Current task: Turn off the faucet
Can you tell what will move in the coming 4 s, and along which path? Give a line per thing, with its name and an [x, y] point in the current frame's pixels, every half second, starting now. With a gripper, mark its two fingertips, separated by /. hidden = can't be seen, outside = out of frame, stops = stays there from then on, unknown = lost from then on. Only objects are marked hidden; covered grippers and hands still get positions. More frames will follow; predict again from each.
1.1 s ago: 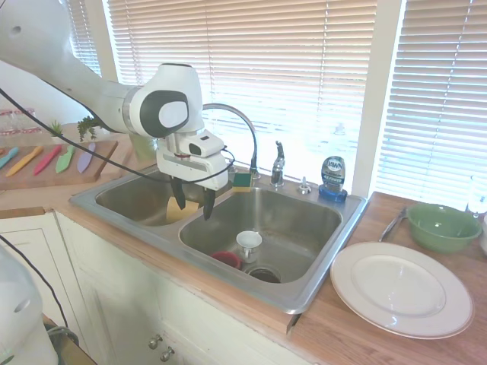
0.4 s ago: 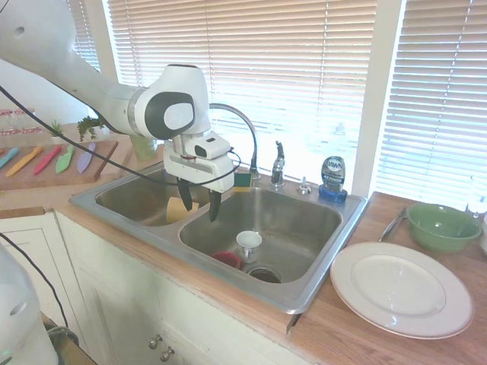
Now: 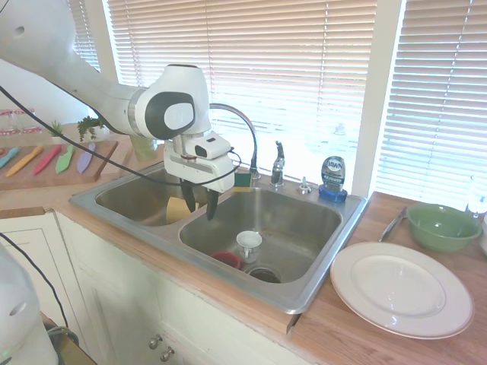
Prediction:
chrome faucet handle: [280, 151] [280, 151] [280, 151] [280, 151] [280, 151] [277, 154] [272, 160] stops
robot gripper: [192, 212]/[209, 220] [218, 189]/[225, 192] [247, 158]/[250, 160] [267, 141]/[269, 142] [278, 144]/[280, 144] [276, 149]/[279, 150] [263, 158]/[266, 159] [246, 172]/[248, 173] [234, 186]/[236, 187]

